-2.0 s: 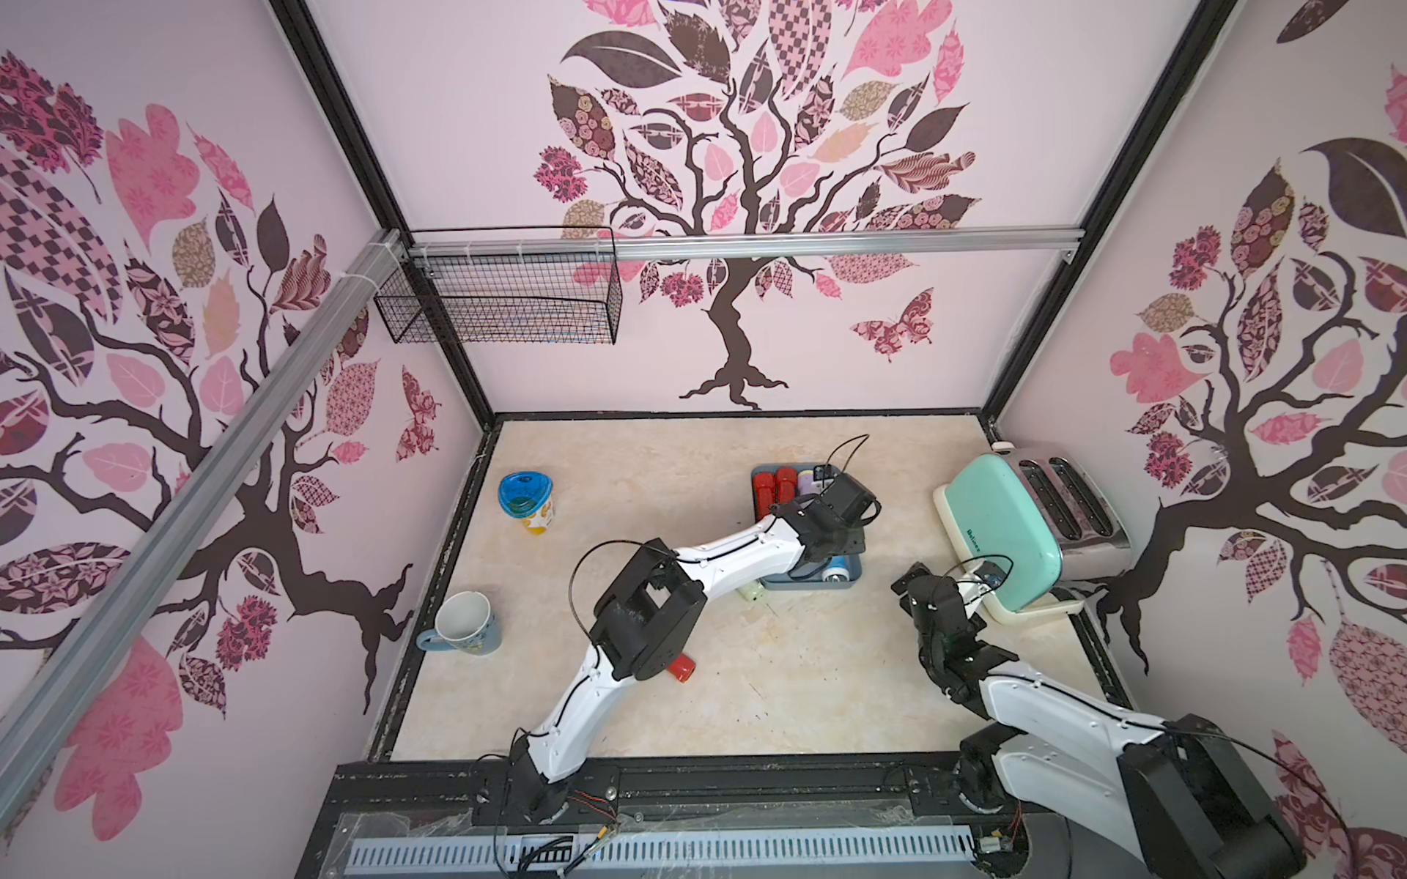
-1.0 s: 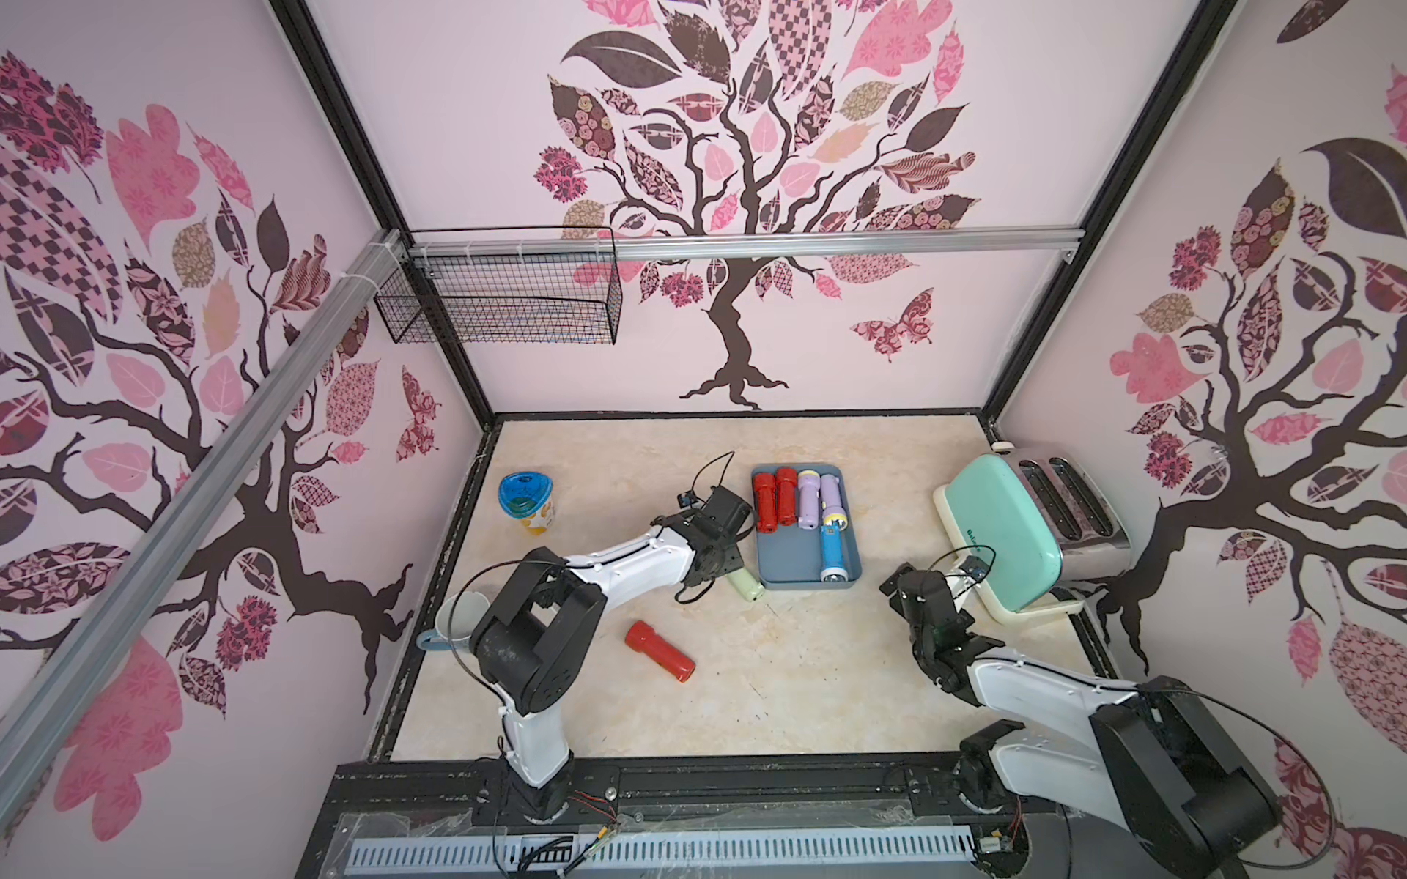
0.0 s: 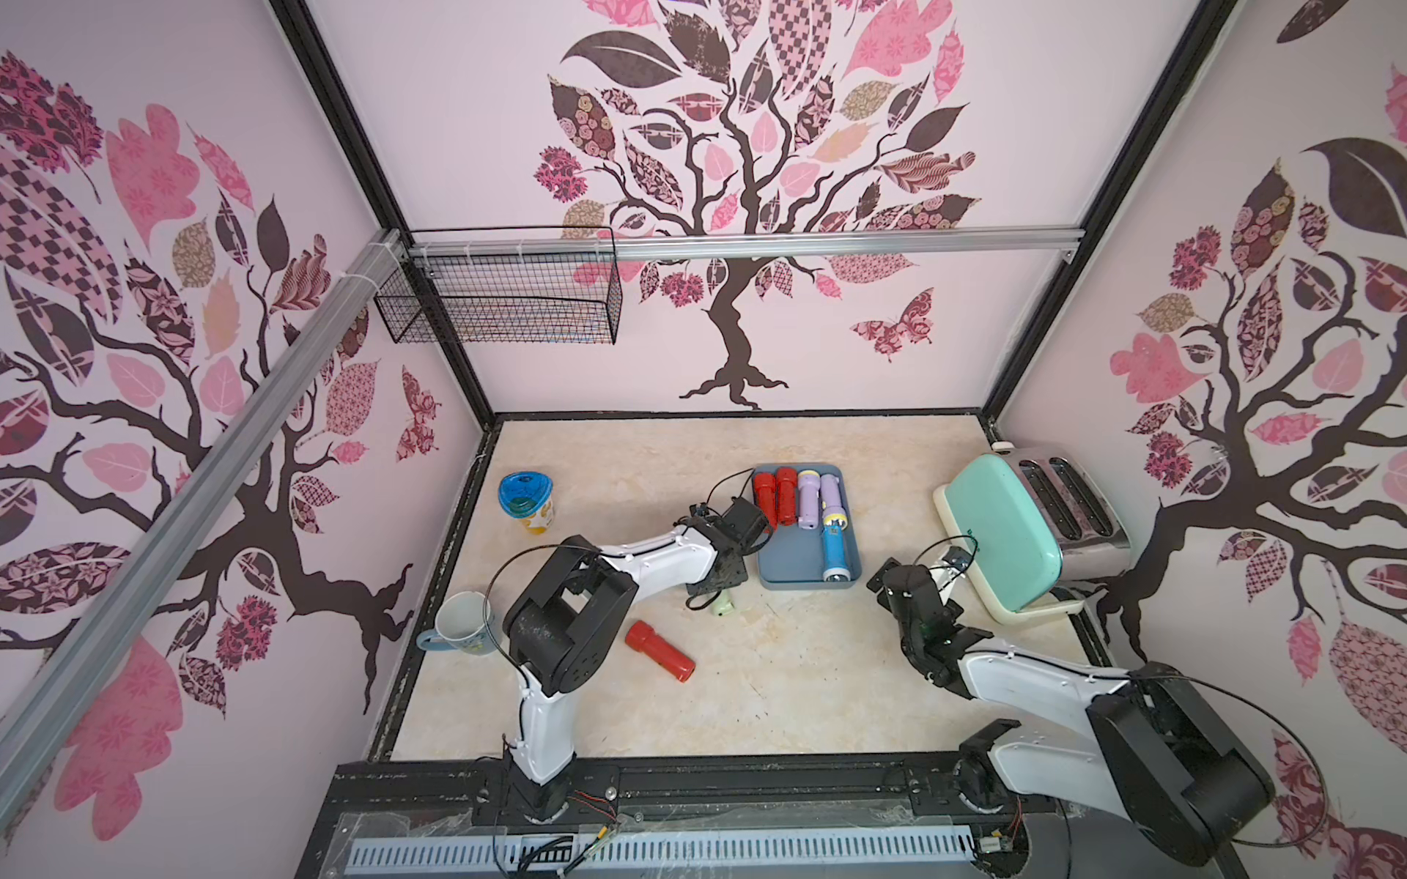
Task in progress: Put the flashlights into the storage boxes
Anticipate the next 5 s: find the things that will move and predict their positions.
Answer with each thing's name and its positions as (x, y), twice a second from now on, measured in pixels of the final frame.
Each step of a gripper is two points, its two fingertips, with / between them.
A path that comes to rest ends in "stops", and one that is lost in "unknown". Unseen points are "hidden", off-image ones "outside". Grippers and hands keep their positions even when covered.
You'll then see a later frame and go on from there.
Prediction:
pale green flashlight: (721, 589) (776, 555) (807, 550) stops
red flashlight: (660, 650) (660, 650) (660, 650) (660, 650) (660, 650) (660, 650) (660, 650) (660, 650) (661, 648) (676, 639) (701, 624)
robot's left gripper: (704, 576)/(722, 571) (764, 523)/(784, 522) (791, 533)/(813, 534) (808, 535)/(837, 533) (670, 525)/(704, 513) (552, 615)/(593, 584) (520, 634)/(568, 598) (523, 631)/(568, 600) stops
robot's right gripper: (887, 562)/(932, 593) (893, 563)/(938, 595) (894, 559)/(941, 592) (899, 563)/(945, 595) (898, 563)/(945, 594) (843, 554)/(893, 571) (710, 629)/(754, 612) (655, 649)/(691, 627) (643, 653)/(676, 630) (659, 644)/(689, 624) (696, 644)/(724, 628)

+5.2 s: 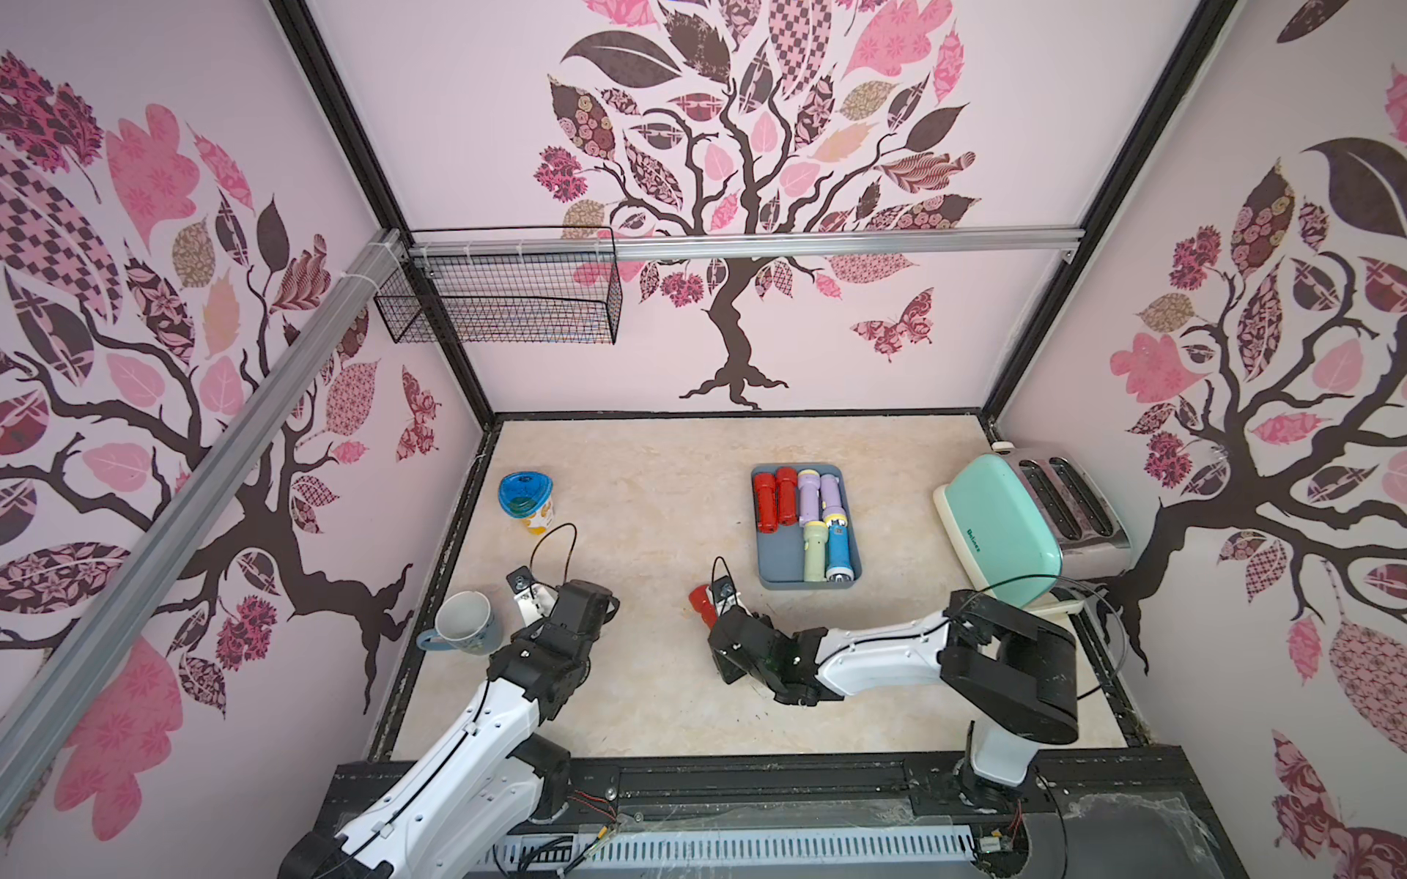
red flashlight: (712, 615) (709, 617) (706, 621) (714, 616) hidden hidden hidden (785, 552) stops
robot's left gripper: (535, 629)/(571, 607) (534, 624)/(569, 600) (533, 623)/(569, 599) (530, 623)/(569, 596) (528, 626)/(570, 597) (529, 627)/(571, 598) (529, 626)/(571, 597) (528, 627)/(573, 596) (533, 629)/(583, 594) (557, 614)/(609, 590) (572, 526)/(628, 523)
robot's right gripper: (710, 639)/(733, 625) (712, 611)/(737, 597) (697, 639)/(723, 622) (706, 639)/(728, 625) (736, 570)/(755, 563) (774, 537)/(793, 540) (774, 551)/(794, 555) (778, 527)/(829, 531) (913, 510)/(972, 520) (897, 518)/(953, 526) (909, 526)/(964, 536)

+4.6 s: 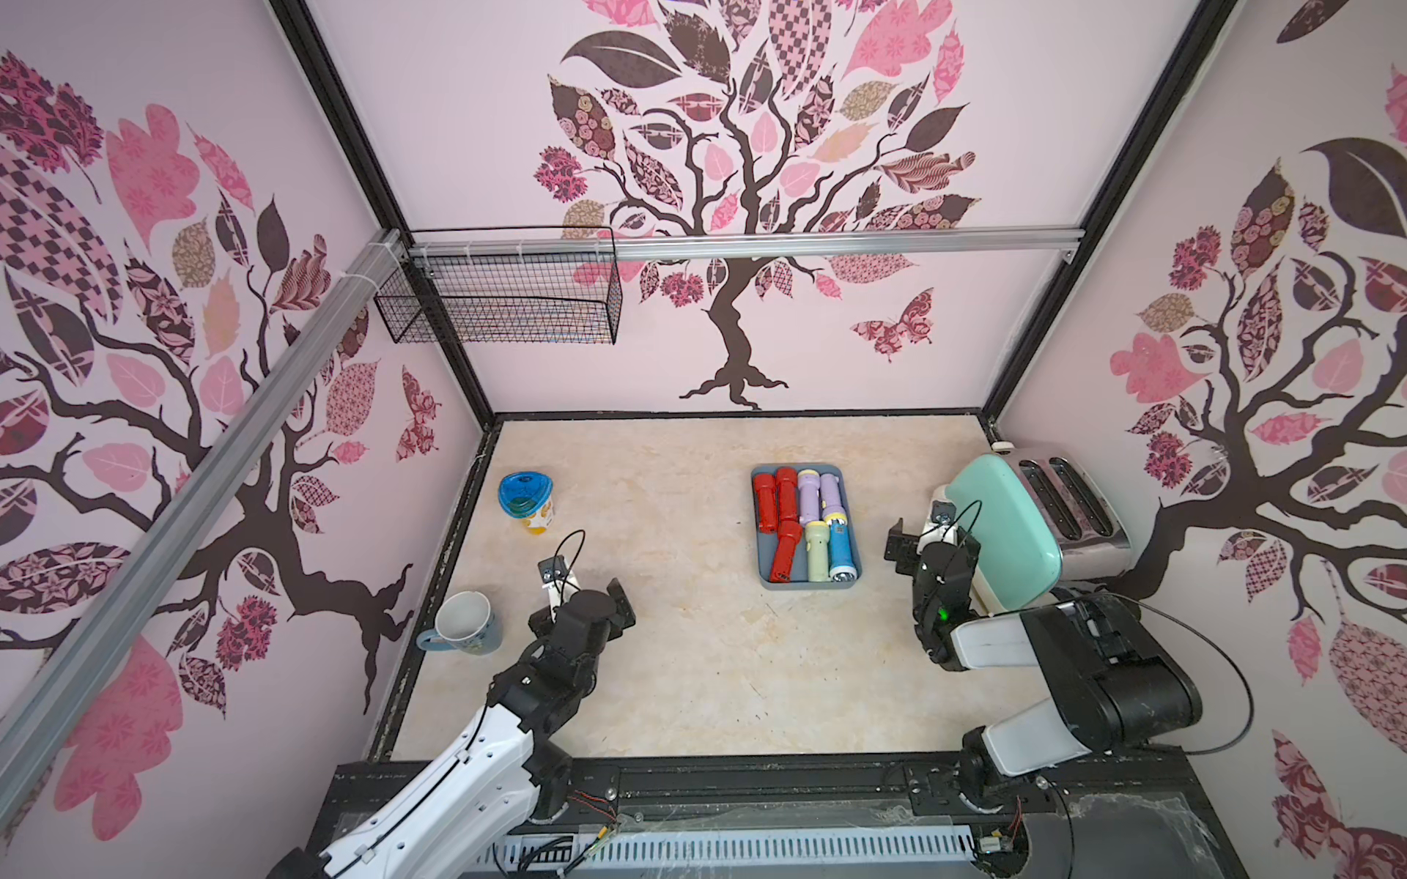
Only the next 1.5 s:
robot's left gripper: (562, 602)/(616, 582) (564, 526)/(617, 525) (536, 543)/(591, 539) (536, 537)/(588, 529)

